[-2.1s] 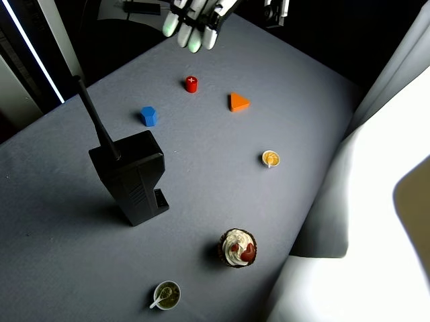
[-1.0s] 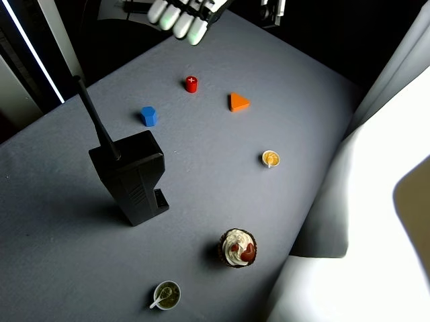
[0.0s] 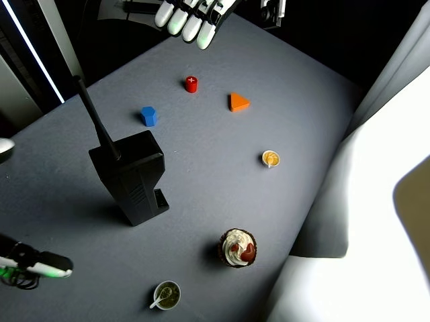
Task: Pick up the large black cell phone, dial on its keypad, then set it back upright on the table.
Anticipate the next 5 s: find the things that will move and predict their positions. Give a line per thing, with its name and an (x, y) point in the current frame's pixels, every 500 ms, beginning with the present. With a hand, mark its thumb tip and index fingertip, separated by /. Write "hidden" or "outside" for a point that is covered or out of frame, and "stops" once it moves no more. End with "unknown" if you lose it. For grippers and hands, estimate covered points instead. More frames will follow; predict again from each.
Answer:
large black cell phone: (130, 174) (130, 174) (130, 174) (130, 174) (130, 174) (131, 175) (132, 176) (129, 174) (127, 173) (125, 172) (120, 151)
left robot hand: (13, 146)/(72, 268) (51, 134)/(102, 255) (74, 130)/(124, 245) (90, 129)/(140, 237) (101, 127)/(152, 233) (110, 131)/(162, 234) (121, 135)/(171, 233) (123, 134)/(172, 209) (125, 132)/(173, 186) (128, 131)/(174, 162) (116, 106)/(172, 135)
right robot hand: (195, 28)/(159, 26) (195, 29)/(160, 27) (194, 28)/(159, 27) (192, 27)/(157, 25) (192, 27)/(157, 24) (192, 28)/(157, 25) (193, 28)/(158, 26) (190, 26)/(154, 23) (187, 24)/(151, 21) (184, 21)/(147, 18) (197, 41)/(153, 44)

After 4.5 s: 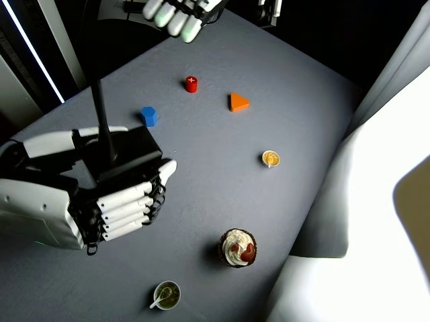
large black cell phone: (125, 172) (120, 151) (115, 131) (111, 118) (110, 116) (114, 113) (119, 110) (119, 107) (119, 115) (118, 125) (117, 136)
left robot hand: (128, 131)/(174, 162) (116, 106)/(172, 135) (105, 81)/(170, 108) (97, 66)/(169, 91) (96, 63)/(168, 88) (100, 62)/(171, 86) (107, 59)/(176, 83) (106, 56)/(177, 79) (106, 63)/(178, 87) (106, 72)/(177, 97) (106, 81)/(176, 108)
right robot hand: (184, 21)/(147, 18) (197, 41)/(153, 44) (210, 61)/(159, 69) (215, 76)/(156, 86) (206, 85)/(139, 91) (205, 92)/(140, 102) (215, 94)/(157, 114) (235, 88)/(190, 118) (231, 86)/(186, 112) (217, 58)/(169, 70) (204, 30)/(153, 29)

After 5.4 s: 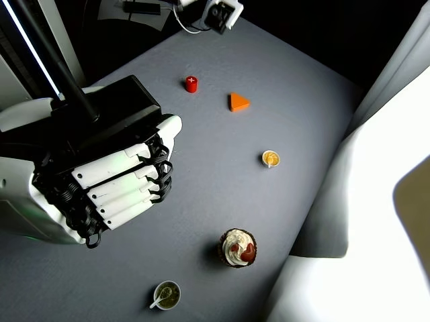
large black cell phone: (120, 146) (108, 172) (99, 192) (92, 199) (89, 201) (86, 201) stops
left robot hand: (109, 91)/(178, 118) (112, 123)/(163, 152) (107, 146)/(153, 174) (101, 154)/(146, 182) (99, 157)/(142, 184) (96, 157)/(138, 184) (93, 158)/(135, 184) (91, 158)/(133, 183) (91, 157)/(133, 181) (91, 157)/(136, 185) (92, 158)/(143, 194)
right robot hand: outside outside (192, 0)/(165, 0) (159, 15)/(125, 38) (161, 13)/(129, 35) (163, 14)/(131, 35) stops

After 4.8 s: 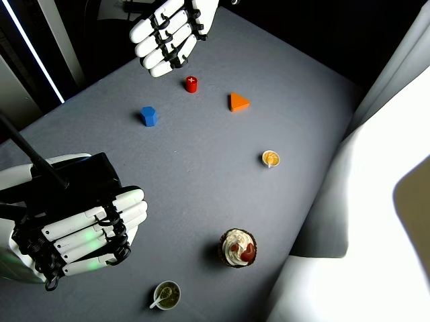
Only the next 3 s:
large black cell phone: (84, 202) (83, 204) (75, 204) (70, 205) stops
left robot hand: (91, 158)/(142, 192) (92, 159)/(144, 197) (75, 144)/(143, 215) (44, 127)/(136, 232) (7, 155)/(105, 244) (0, 216)/(73, 248) outside

